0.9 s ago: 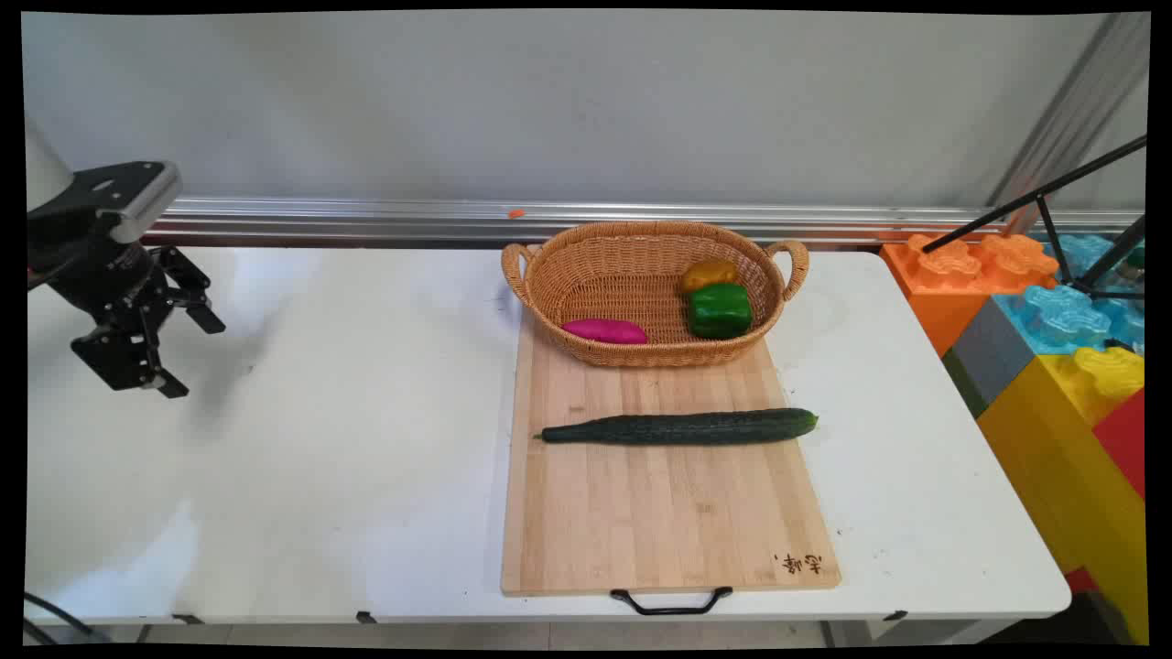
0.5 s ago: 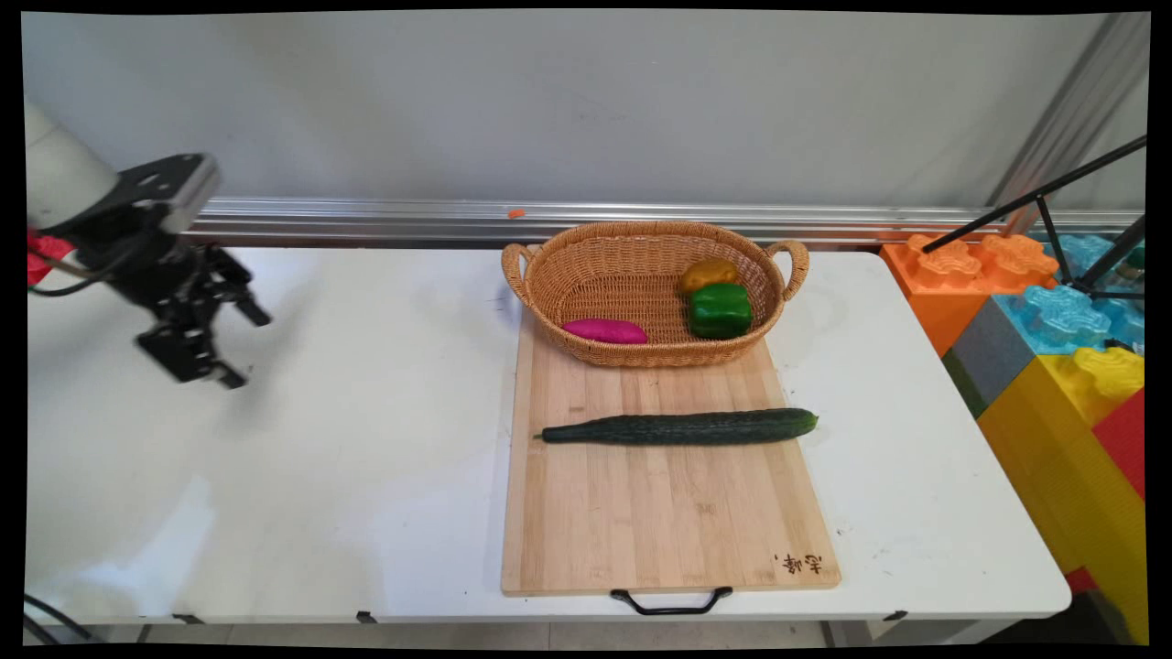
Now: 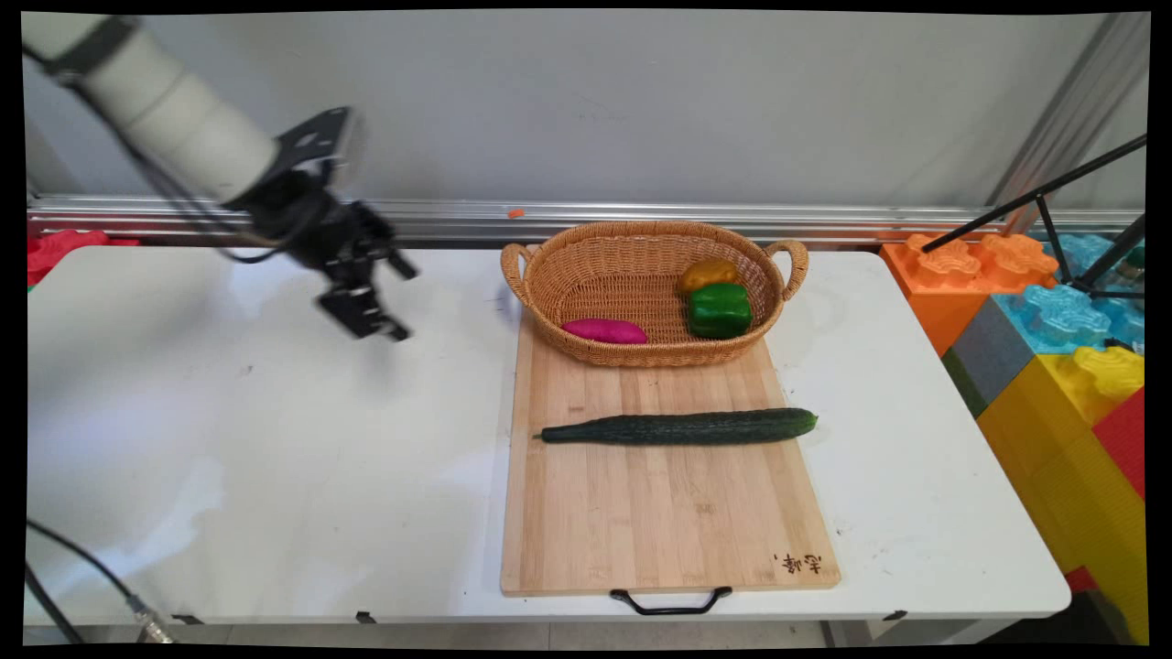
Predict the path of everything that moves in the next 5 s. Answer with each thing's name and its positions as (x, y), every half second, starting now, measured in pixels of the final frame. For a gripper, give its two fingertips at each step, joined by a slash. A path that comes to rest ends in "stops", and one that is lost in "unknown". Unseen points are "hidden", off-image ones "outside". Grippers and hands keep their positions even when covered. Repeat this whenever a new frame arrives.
yellow-brown potato: (707, 278) (707, 278) (707, 278) (706, 278) (705, 278) (703, 278) (706, 257) (710, 233) (728, 213) (756, 287) (749, 389)
robot gripper: (405, 335)/(414, 275) (549, 287)/(539, 231) (643, 266)/(622, 222) (682, 266)/(661, 232) (702, 270)/(686, 243) (722, 274)/(711, 254) (727, 257)/(716, 235) (732, 238)/(719, 215) (751, 222)/(731, 192) (778, 299)/(758, 260) (766, 408)/(755, 361)

